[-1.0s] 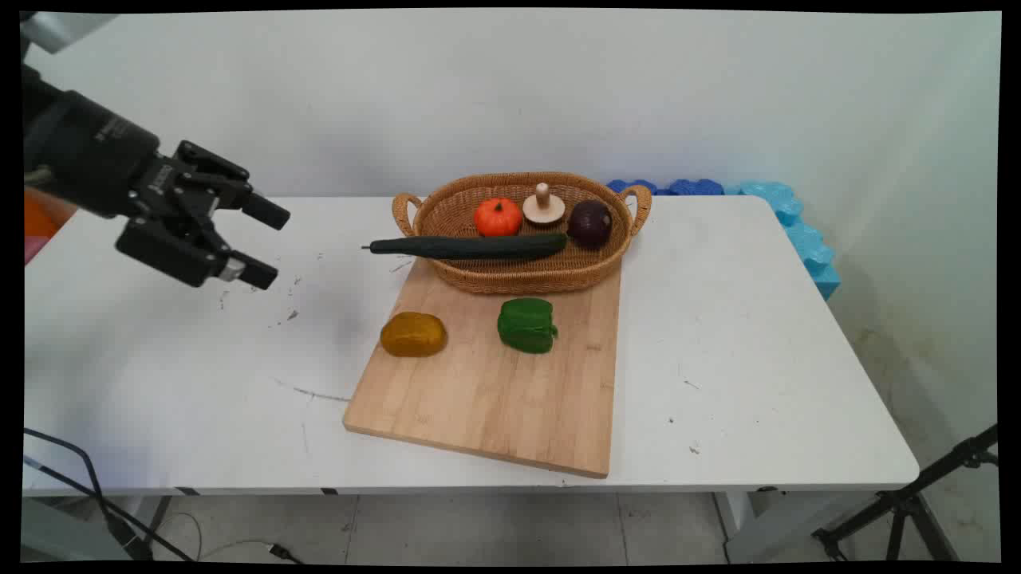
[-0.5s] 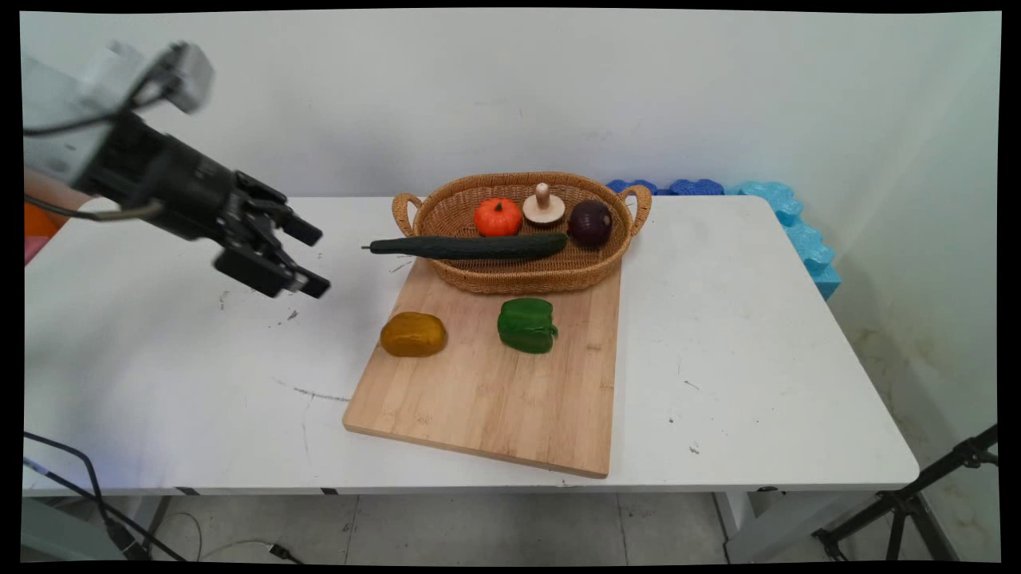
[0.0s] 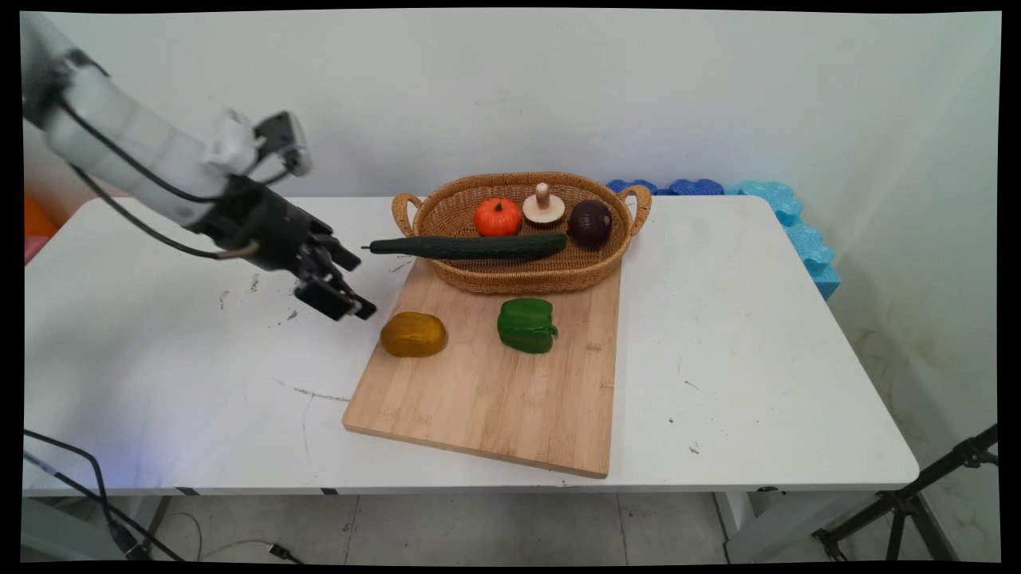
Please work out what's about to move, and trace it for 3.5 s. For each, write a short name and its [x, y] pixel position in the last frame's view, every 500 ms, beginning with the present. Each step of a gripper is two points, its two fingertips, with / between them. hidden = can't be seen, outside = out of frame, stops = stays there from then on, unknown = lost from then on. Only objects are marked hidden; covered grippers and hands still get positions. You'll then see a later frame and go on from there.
yellow-brown potato: [413, 335] [413, 335] [413, 335] [414, 340] [419, 334] [437, 298] [472, 261] [516, 232]
black robot gripper: [372, 311]/[357, 265] [406, 337]/[392, 293] [421, 351]/[409, 309] [426, 351]/[417, 319] [432, 342]/[424, 315] [452, 304]/[444, 281] [488, 263]/[479, 242] [533, 230]/[522, 212]

